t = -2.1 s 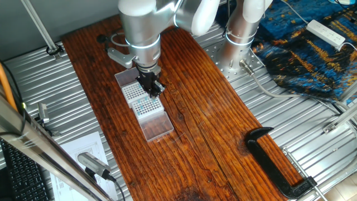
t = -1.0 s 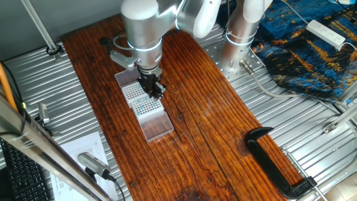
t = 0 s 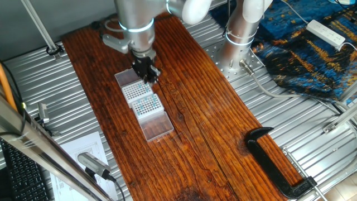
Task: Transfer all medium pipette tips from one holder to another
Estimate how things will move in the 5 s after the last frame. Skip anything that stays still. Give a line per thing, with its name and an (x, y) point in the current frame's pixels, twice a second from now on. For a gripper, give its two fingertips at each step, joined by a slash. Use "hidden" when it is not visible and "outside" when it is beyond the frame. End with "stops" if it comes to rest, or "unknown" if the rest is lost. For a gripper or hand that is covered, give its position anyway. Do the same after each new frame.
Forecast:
gripper: (151, 85)/(147, 83) (149, 82)/(145, 81) (150, 85)/(146, 83) (150, 89)/(147, 87) (149, 90)/(145, 88) (149, 91)/(145, 89) (147, 90)/(146, 90) (145, 85)/(144, 85) (147, 84)/(146, 83) (150, 93)/(149, 92) (149, 95)/(148, 95)

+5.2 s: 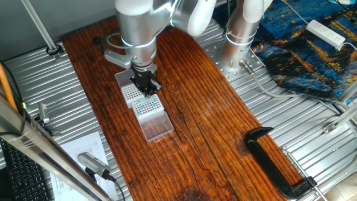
gripper: (148, 97)/(147, 96) (149, 96)/(147, 96) (149, 96)/(147, 96) (149, 96)/(148, 95) (149, 96)/(148, 96) (149, 96)/(148, 96) (150, 97)/(146, 95) (150, 96)/(147, 95) (149, 95)/(149, 95) (146, 90)/(146, 90) (143, 80)/(141, 79)

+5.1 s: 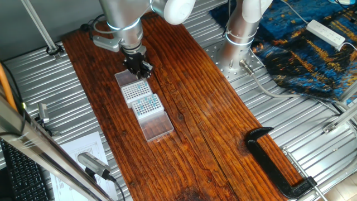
blue pipette tip: (143, 85) (143, 85) (143, 85) (143, 85) (143, 85) (144, 85) (143, 80) (143, 79) (147, 93) (151, 104) (151, 103)
gripper: (144, 80)/(140, 79) (145, 82)/(141, 80) (146, 85)/(143, 83) (146, 86)/(143, 84) (145, 85)/(144, 85) (145, 84)/(144, 83) (144, 78)/(143, 77) (145, 80)/(144, 80) (149, 97)/(148, 96) (151, 102)/(150, 102) (150, 103)/(149, 103)

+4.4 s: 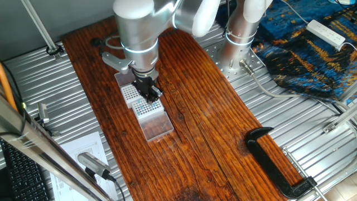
gripper: (150, 102)/(149, 102) (151, 102)/(150, 102) (149, 102)/(148, 101) (148, 100)/(147, 100) (149, 100)/(148, 100) (148, 102)/(147, 101) (148, 102)/(147, 101) (149, 103)/(146, 102) (149, 102)/(145, 100) (145, 92)/(144, 91) (153, 85)/(153, 85)

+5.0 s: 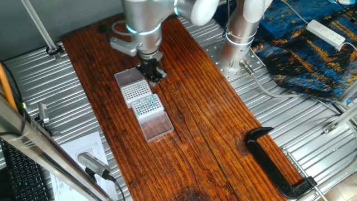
blue pipette tip: (139, 87) (139, 87) (139, 87) (139, 87) (139, 87) (139, 87) (139, 87) (138, 87) (136, 84) (138, 89) (143, 100)
gripper: (153, 85)/(153, 85) (155, 87)/(153, 86) (147, 85)/(143, 83) (139, 86)/(135, 85) (139, 87)/(135, 86) (139, 88)/(135, 87) (140, 89)/(136, 87) (138, 88)/(137, 87) (137, 84)/(136, 83) (136, 83)/(135, 82) (142, 97)/(141, 96)

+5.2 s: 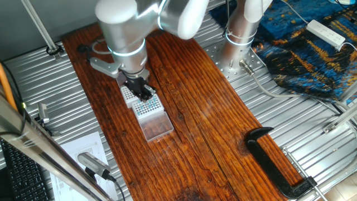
blue pipette tip: (145, 103) (140, 101) (136, 99) (133, 100) (133, 102) (133, 103) (133, 104) stops
gripper: (144, 101)/(143, 100) (139, 94)/(138, 94) (135, 95)/(134, 95) (132, 98)/(131, 98) (132, 100)/(131, 99) (132, 101)/(131, 100) (132, 102)/(131, 101) (134, 102)/(130, 100) (131, 94)/(129, 93) (129, 78)/(129, 78) (130, 72)/(130, 72)

